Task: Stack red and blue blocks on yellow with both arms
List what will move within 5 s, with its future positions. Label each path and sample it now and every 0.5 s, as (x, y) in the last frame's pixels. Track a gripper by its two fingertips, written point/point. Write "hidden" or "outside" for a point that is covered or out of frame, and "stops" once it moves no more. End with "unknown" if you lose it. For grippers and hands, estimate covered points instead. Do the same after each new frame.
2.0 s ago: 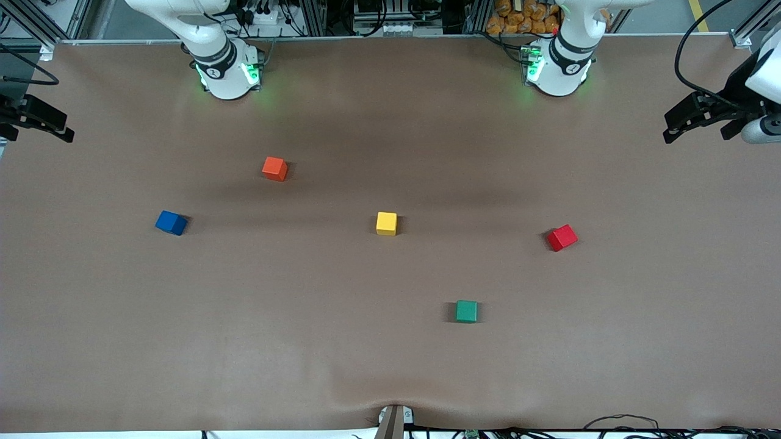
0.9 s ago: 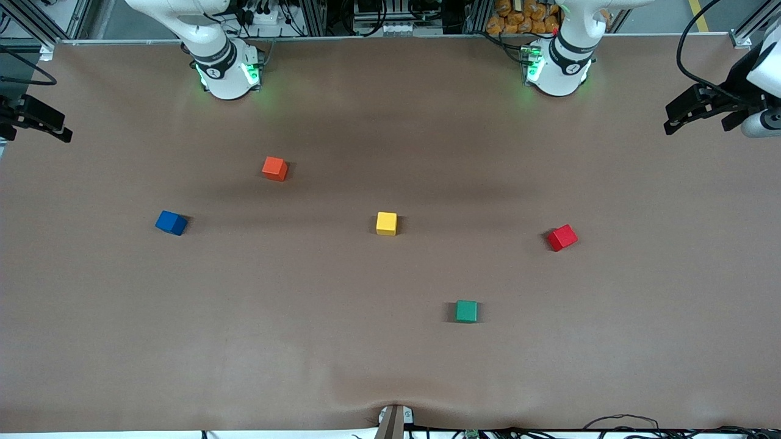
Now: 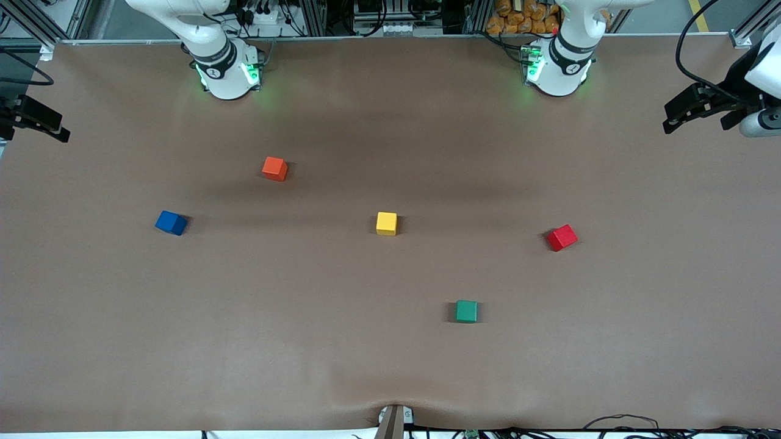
robot's left gripper: (669, 131)/(723, 126) (669, 132)/(723, 126) (668, 132)/(722, 127) (668, 133)/(721, 127) (662, 140)/(714, 135) (649, 159)/(699, 154) (628, 173)/(674, 170) (603, 190)/(645, 188) (581, 210)/(618, 203) (569, 225)/(601, 212) (561, 236)/(588, 220)
robot's right gripper: (15, 136)/(67, 138) (15, 136)/(67, 138) (15, 136)/(67, 138) (15, 136)/(67, 138) (14, 136)/(65, 138) (11, 135)/(62, 138) (11, 135)/(62, 138) (11, 135)/(62, 138) (17, 141)/(68, 144) (28, 155)/(77, 158) (54, 179)/(98, 182)

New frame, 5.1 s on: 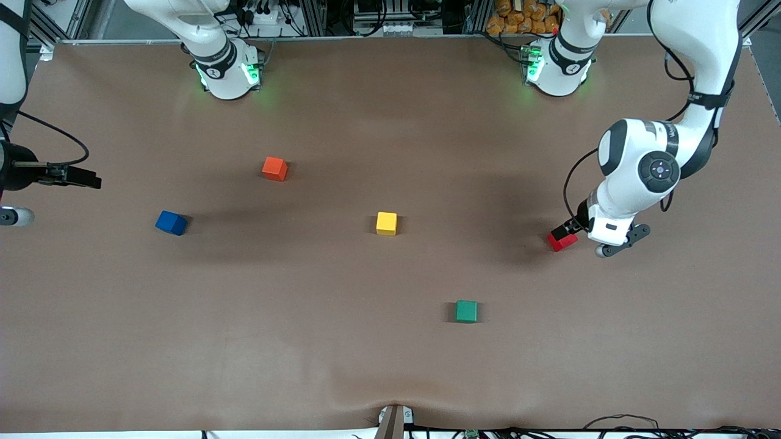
red block: (563, 238) (563, 238) (563, 238) (563, 238) (563, 238) (563, 240) (562, 239) (556, 232) (529, 228) (494, 219) (467, 211)
robot's left gripper: (559, 237)/(586, 221) (555, 241)/(582, 225) (558, 244)/(583, 228) (557, 244)/(579, 230) (558, 242)/(573, 233) (559, 244)/(573, 234) (560, 244)/(575, 235) (553, 237)/(569, 227) (529, 233)/(546, 222) (488, 219)/(506, 211) (448, 210)/(468, 204)
robot's right gripper: (53, 180)/(98, 183) (46, 179)/(91, 183) (50, 194)/(94, 198) (68, 212)/(108, 219) (101, 231)/(136, 237) (118, 230)/(149, 237) (124, 229)/(154, 235) (132, 228)/(162, 234) (144, 225)/(172, 231) (152, 221)/(179, 227) (162, 221)/(178, 225)

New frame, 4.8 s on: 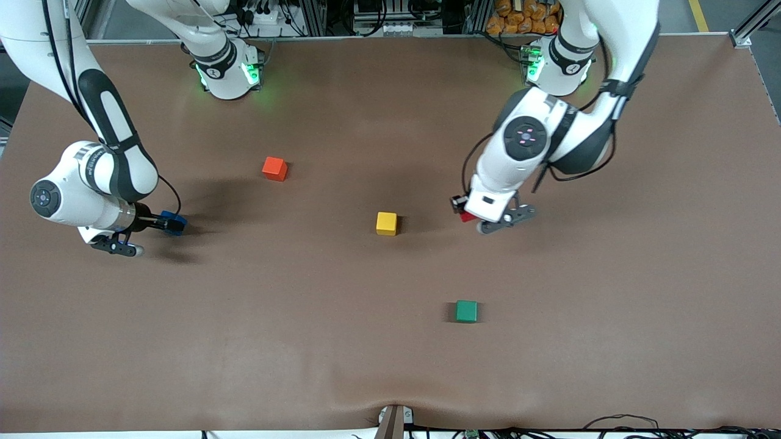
red block: (467, 211) hidden hidden (405, 215) hidden hidden hidden hidden hidden hidden hidden
blue block: (172, 223) (172, 222) (167, 222) (150, 224) (136, 227) (129, 221) (139, 208) (158, 194) (161, 194) (165, 193) (167, 193)
robot's left gripper: (463, 211)/(482, 204) (428, 212)/(448, 208) (406, 218)/(426, 215) (394, 218)/(414, 217) (384, 220)/(403, 219) (379, 216)/(398, 216) stops
robot's right gripper: (156, 221)/(180, 226) (162, 221)/(178, 225) (155, 220)/(172, 223) (140, 223)/(158, 225) (125, 227)/(144, 228) (112, 220)/(132, 220) (126, 205)/(148, 203) (146, 194)/(171, 192) (148, 195)/(173, 193) (155, 193)/(179, 193) (155, 193)/(179, 193)

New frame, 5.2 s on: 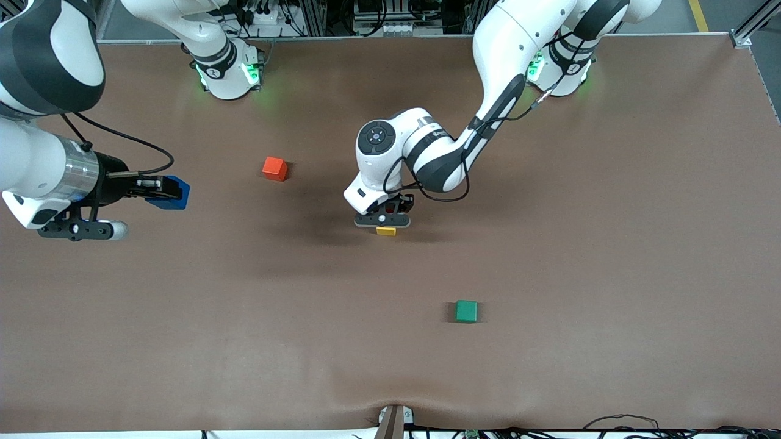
blue block: (167, 193) (171, 193) (174, 193) (182, 193) (184, 193) (185, 193) (186, 193) (205, 193) (248, 196) (296, 196) (318, 202)
robot's left gripper: (377, 214)/(396, 215) (372, 214)/(404, 214) (371, 214)/(403, 214) (369, 215)/(402, 215) (368, 215)/(401, 215) (369, 213)/(402, 213) (371, 210)/(405, 209) (372, 207)/(408, 206) (386, 211)/(423, 207) (404, 214)/(443, 208) (474, 217)/(518, 211)
robot's right gripper: (156, 193)/(180, 194) (156, 193)/(180, 194) (161, 193)/(185, 194) (173, 193)/(198, 193) (173, 193)/(198, 193) (173, 193)/(198, 194) (174, 193)/(198, 193) (193, 192)/(217, 193) (239, 195)/(263, 197) (285, 193)/(308, 196) (312, 200)/(334, 203)

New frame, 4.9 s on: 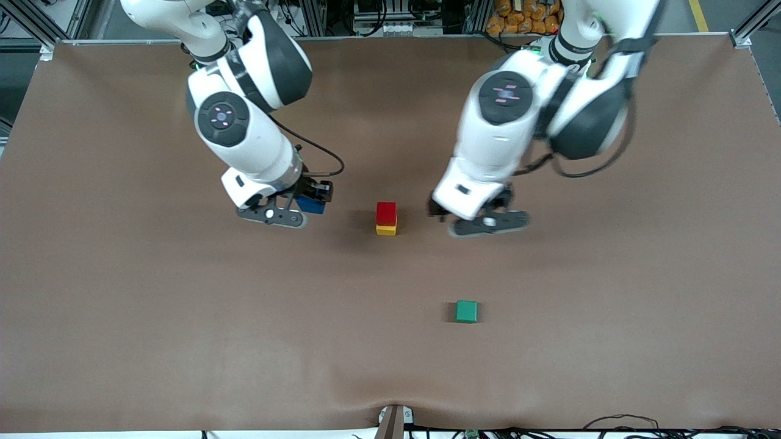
blue block: (311, 200) (337, 206) (364, 213) (379, 214) (384, 210) stops
robot's left gripper: (445, 220)/(488, 213) (546, 209)/(594, 205) (625, 197)/(677, 197) (664, 182)/(718, 184) (689, 178)/(744, 182) (681, 170)/(733, 167) (668, 160)/(719, 158) (661, 159)/(711, 157) (660, 152)/(713, 151) (663, 151)/(715, 149) (670, 151)/(722, 148)
robot's right gripper: (302, 197)/(324, 200) (341, 208)/(362, 211) (354, 214)/(374, 218) (369, 211)/(388, 215) (374, 207)/(393, 211) (371, 206)/(399, 212) (355, 203)/(389, 212) (300, 205)/(338, 220) (163, 204)/(200, 221) (65, 206)/(106, 214) (22, 176)/(69, 183)

